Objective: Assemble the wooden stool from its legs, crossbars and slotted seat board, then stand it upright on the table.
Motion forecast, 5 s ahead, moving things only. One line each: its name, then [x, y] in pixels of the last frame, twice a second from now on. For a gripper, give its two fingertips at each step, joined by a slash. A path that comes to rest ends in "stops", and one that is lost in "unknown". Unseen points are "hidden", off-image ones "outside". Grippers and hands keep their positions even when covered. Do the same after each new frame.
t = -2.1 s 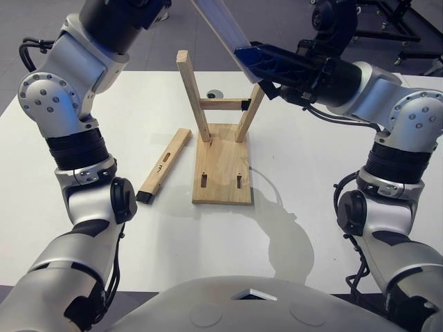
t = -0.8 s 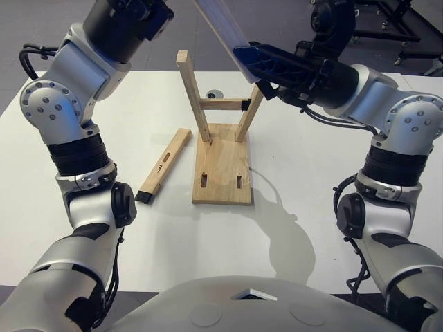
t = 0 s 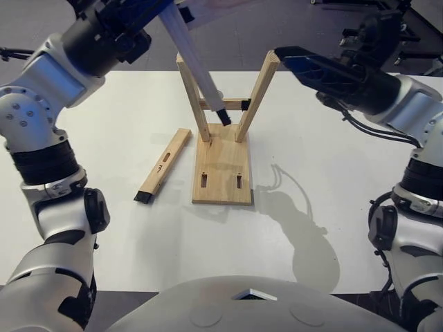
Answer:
wooden leg with black tip: [178, 31] [148, 36] [138, 55] [158, 88] [175, 118] [181, 134] [186, 137] [188, 138] [189, 144] [195, 151] [194, 156]
wooden crossbar: [221, 4] [198, 15] [203, 43] [217, 91] [228, 132] [226, 145] [230, 147] [231, 148] [232, 152] [235, 158] [236, 161]
left gripper: outside [170, 0]/[161, 0] [169, 31]/[159, 10] [186, 82]/[182, 63] [200, 126]/[202, 108] [203, 139]/[204, 123] [207, 142]/[208, 125] [210, 142]/[210, 126] [211, 153]/[211, 135] [217, 165]/[217, 145] [214, 177]/[212, 158]
right gripper: [282, 59]/[274, 50] [318, 66]/[315, 62] [314, 68]/[312, 65] [310, 80]/[302, 72] [309, 89]/[295, 77] [316, 86]/[298, 73] [316, 86]/[296, 73] [315, 86]/[295, 73] stops

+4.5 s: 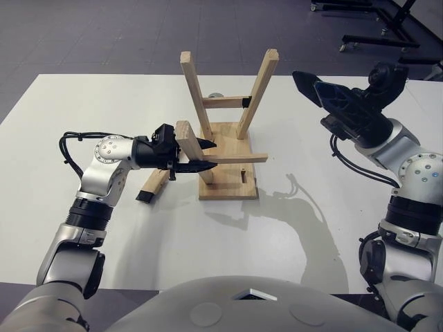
wooden leg with black tip: [195, 151] [194, 156] [194, 161] [193, 159] stops
wooden leg with black tip: [164, 165] [163, 165] [162, 166] [162, 166] [162, 166] [162, 166] [161, 166] [158, 165] [156, 165] [152, 135] [149, 79]
left gripper: [217, 165]/[217, 145] [214, 177]/[212, 158] [211, 189]/[207, 170] [211, 195]/[206, 170] [205, 189]/[198, 155] [178, 184]/[167, 148] [172, 143]/[145, 126] [167, 154]/[146, 142] [163, 166]/[146, 158] outside outside
right gripper: [314, 84]/[292, 72] [314, 83]/[292, 72] [314, 81]/[293, 71] [313, 81]/[291, 72] [313, 82]/[291, 74] [318, 79]/[296, 72] [320, 70]/[304, 68] [314, 73]/[300, 71] [309, 76]/[295, 74] outside outside

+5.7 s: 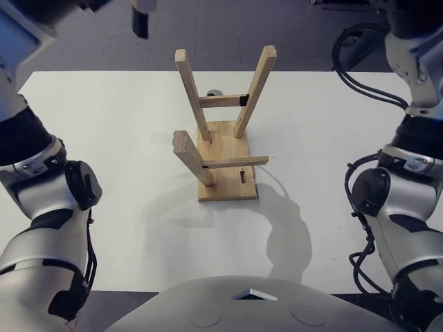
wooden leg with black tip: [192, 156] [192, 156] [192, 156] [192, 156] [192, 156] [192, 156] [192, 156] [192, 156] [192, 156] [192, 155] [187, 148]
wooden crossbar: [235, 163] [235, 163] [235, 163] [235, 163] [235, 163] [235, 163] [235, 163] [235, 163] [235, 163] [235, 161] [229, 156]
wooden leg with black tip: [144, 0] [196, 14] [211, 25] [215, 28] [219, 34] [223, 37] [279, 22] [334, 30] [365, 58] [354, 44] [337, 57]
left gripper: outside [217, 0]/[201, 0] [243, 2]/[224, 0] [249, 5]/[229, 0] [251, 14]/[227, 0] [230, 8]/[200, 0] outside outside [183, 205]/[158, 181] [204, 201]/[181, 175] [200, 189]/[176, 164]
right gripper: outside outside outside outside outside outside outside outside [364, 19]/[370, 19] [366, 6]/[373, 5] [346, 24]/[353, 22]

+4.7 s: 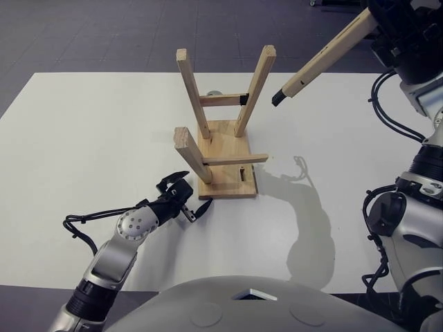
wooden stool seat with two braced legs: [225, 131] [223, 127] [221, 122] stops
wooden leg with black tip: [192, 154] [183, 143] [173, 132] [169, 128] [169, 128] [165, 127] stops
wooden crossbar: [235, 160] [224, 153] [213, 146] [208, 143] [208, 143] [203, 144] stops
wooden leg with black tip: [350, 38] [329, 70] [309, 101] [293, 122] [289, 129] [277, 133] [266, 139] [264, 139] [261, 141] [260, 144] [257, 147]
left gripper: [213, 199]/[190, 172] [192, 182]/[167, 159] [172, 164]/[145, 146] [163, 157]/[136, 141] [163, 157]/[136, 142] [164, 158]/[138, 143] [166, 159]/[141, 144] [167, 160]/[142, 144] stops
right gripper: [367, 0]/[374, 0] [332, 41]/[339, 37] [297, 81]/[303, 73] [277, 108]/[283, 97] [276, 114]/[282, 103] [261, 121]/[268, 108] [248, 130]/[255, 115] [245, 130]/[253, 115] [242, 132]/[250, 117] [239, 138]/[247, 122] [233, 143]/[242, 126]

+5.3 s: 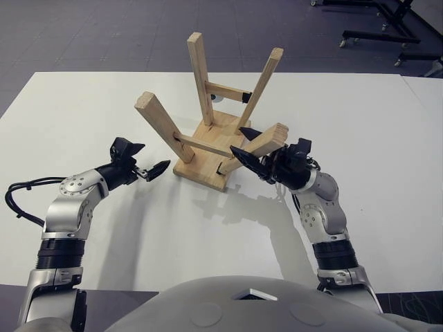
wooden stool seat with two braced legs: [219, 122] [219, 123] [218, 123] [217, 123] [216, 123] [215, 123] [215, 122] [214, 121] [213, 121] stops
wooden leg with black tip: [165, 128] [164, 128] [163, 128] [162, 127] [160, 127] [160, 126] [160, 125] [159, 125] [157, 124] [155, 123] [152, 123]
wooden crossbar: [204, 145] [203, 145] [201, 145] [200, 144] [198, 144] [198, 143] [198, 143] [197, 142] [195, 141] [193, 141] [191, 140]
wooden leg with black tip: [255, 149] [251, 148] [249, 149] [247, 147] [246, 147] [245, 147] [245, 146] [243, 145] [240, 144] [237, 144] [234, 143]
left gripper: [170, 160]/[145, 145] [171, 160]/[146, 144] [172, 159]/[147, 142] [172, 158]/[146, 141] [170, 155]/[145, 133] [179, 146]/[155, 108] [188, 136]/[164, 83] [195, 136]/[176, 81] [201, 141]/[188, 95] [207, 145]/[200, 109] [212, 147]/[209, 114]
right gripper: [230, 146]/[239, 128] [226, 146]/[235, 128] [223, 148]/[232, 129] [222, 145]/[231, 127] [219, 146]/[228, 128] [220, 145]/[229, 128] [220, 145]/[229, 127] [218, 144]/[227, 127] [215, 144]/[224, 126] [211, 143]/[220, 125] [209, 143]/[218, 125]

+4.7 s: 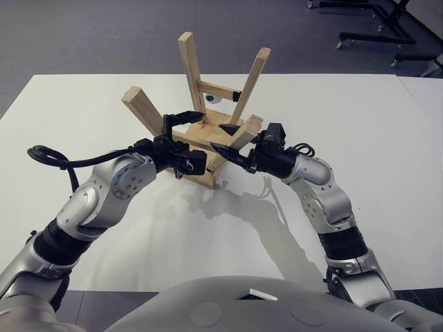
wooden leg with black tip: [235, 143] [234, 143] [233, 143] [231, 144] [230, 144] [229, 143] [227, 141] [226, 140] stops
left gripper: [210, 147]/[205, 114] [214, 147]/[211, 113] [215, 146]/[212, 109] [214, 145]/[211, 106] [215, 144]/[212, 105] [215, 142]/[213, 102] [215, 140]/[214, 98] [213, 146]/[211, 105] [210, 157]/[206, 119] [207, 163]/[202, 127] [203, 163]/[198, 127]
right gripper: [210, 143]/[219, 125] [208, 143]/[217, 125] [206, 143]/[215, 126] [205, 144]/[213, 127] [204, 144]/[212, 127] [203, 143]/[211, 126] [202, 142]/[209, 124] [201, 141]/[208, 124] [199, 142]/[207, 124] [198, 143]/[206, 124] [197, 145]/[204, 125]

